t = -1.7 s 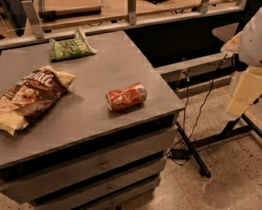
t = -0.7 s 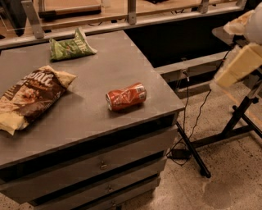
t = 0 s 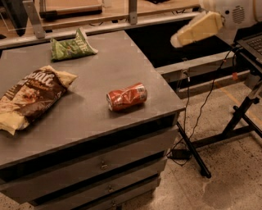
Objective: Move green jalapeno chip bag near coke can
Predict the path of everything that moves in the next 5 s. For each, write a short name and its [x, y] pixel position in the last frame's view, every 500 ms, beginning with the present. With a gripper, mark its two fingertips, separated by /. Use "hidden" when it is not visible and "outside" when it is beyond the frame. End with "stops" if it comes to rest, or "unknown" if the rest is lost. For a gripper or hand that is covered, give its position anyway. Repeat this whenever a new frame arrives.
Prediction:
robot gripper with yellow fingers: [173, 42]/[199, 0] [155, 35]/[181, 0] [137, 42]/[162, 8] [119, 56]/[143, 21] [106, 59]/[130, 26] [96, 58]/[119, 27] [85, 57]/[108, 29] [76, 56]/[98, 30] [70, 55]/[90, 31] [64, 54]/[83, 33] [65, 53]/[78, 38]

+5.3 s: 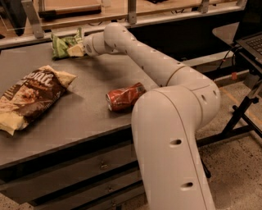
green jalapeno chip bag: [70, 46] [73, 45] [81, 43] [93, 41] [104, 42] [111, 48] [115, 51] [115, 57] [113, 60] [111, 64] [113, 64]
robot gripper with yellow fingers: [68, 52]/[74, 43] [74, 49]/[79, 42] [85, 45]/[89, 40] [97, 42]/[100, 37] [108, 43]/[112, 38] [114, 49]/[118, 43] [119, 53]/[122, 47] [118, 58]/[121, 52] [116, 61]/[120, 55] [114, 64]/[118, 58] [115, 65]/[119, 59]

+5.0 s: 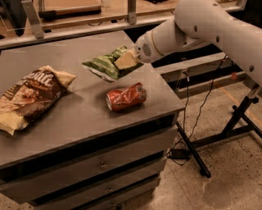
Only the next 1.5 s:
green jalapeno chip bag: [113, 64] [118, 72] [120, 75] [120, 75]
robot gripper with yellow fingers: [115, 65]/[119, 59] [109, 69]/[123, 51] [109, 64]/[127, 42] [111, 58]/[129, 36]

